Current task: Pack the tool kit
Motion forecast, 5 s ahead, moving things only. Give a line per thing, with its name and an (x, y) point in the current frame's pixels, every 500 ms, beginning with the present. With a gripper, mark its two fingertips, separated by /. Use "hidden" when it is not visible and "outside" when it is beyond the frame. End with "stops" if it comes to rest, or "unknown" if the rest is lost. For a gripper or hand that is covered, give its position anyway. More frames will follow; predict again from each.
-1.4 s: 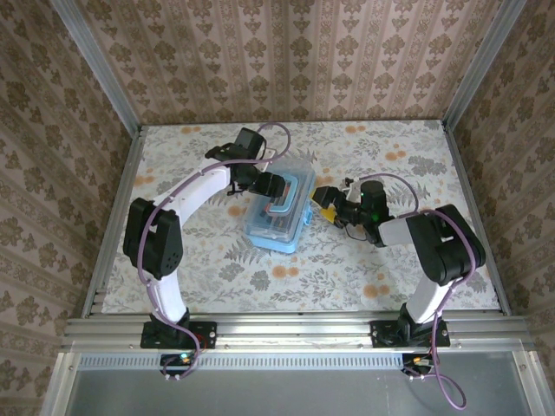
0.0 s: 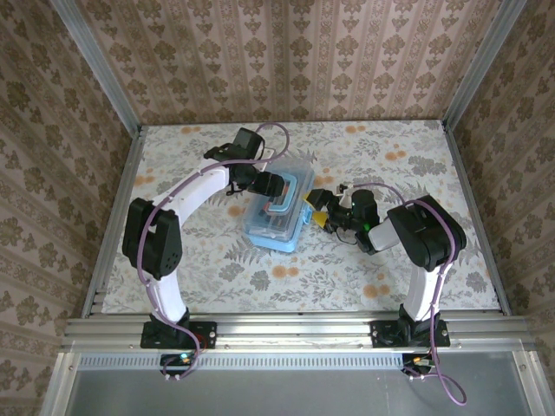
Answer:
robot's right gripper: (304, 197)/(311, 214) (303, 198)/(310, 216) (304, 199)/(310, 216) (306, 199)/(313, 216) (308, 199)/(316, 217) (307, 198)/(316, 215) (293, 189)/(301, 203) (292, 188)/(299, 202) (297, 183)/(302, 197) (310, 178)/(317, 192) (309, 200)/(318, 212)

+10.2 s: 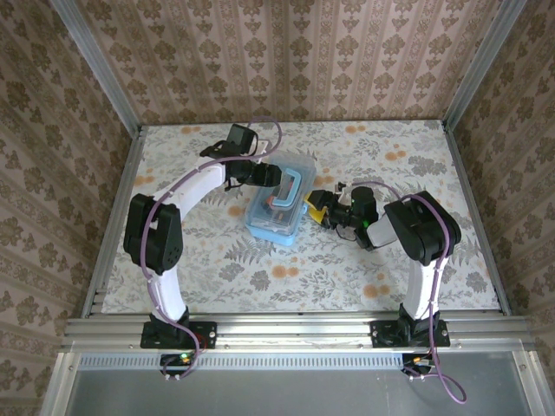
robot's left gripper: (263, 180)/(279, 182) (263, 180)/(277, 181) (262, 181)/(282, 183) (263, 181)/(283, 184) (261, 183)/(286, 191) (261, 183)/(280, 189) stops

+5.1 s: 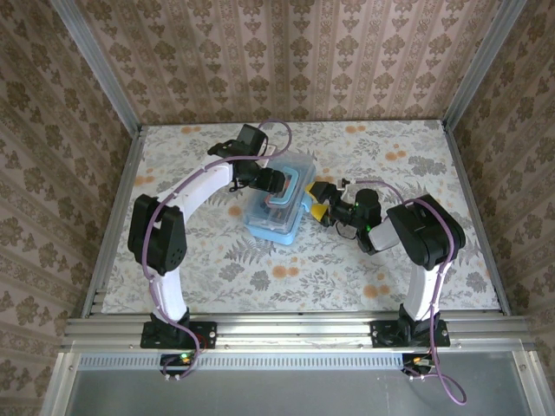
robot's right gripper: (305, 188)/(308, 205) (306, 191)/(308, 204) (305, 194)/(307, 206) (306, 195)/(310, 210) (317, 196)/(324, 209) (317, 198)/(324, 210) (309, 198)/(315, 209) (306, 193)/(310, 202) (307, 191)/(313, 202) (305, 189)/(312, 205) (303, 187)/(309, 204)

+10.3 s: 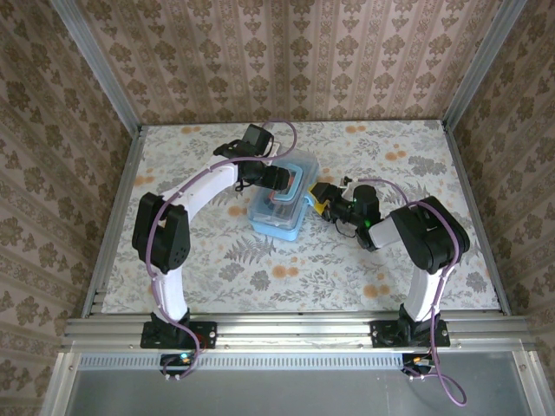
robot's right gripper: (308, 188)/(311, 199) (309, 189)/(311, 198) (309, 192)/(312, 201) (309, 192)/(311, 200) (309, 192)/(311, 201) (309, 192)/(311, 201) (308, 193)/(311, 203) (308, 193)/(311, 204) (310, 192)/(314, 205) (321, 193)/(323, 201) (318, 195)/(318, 196)

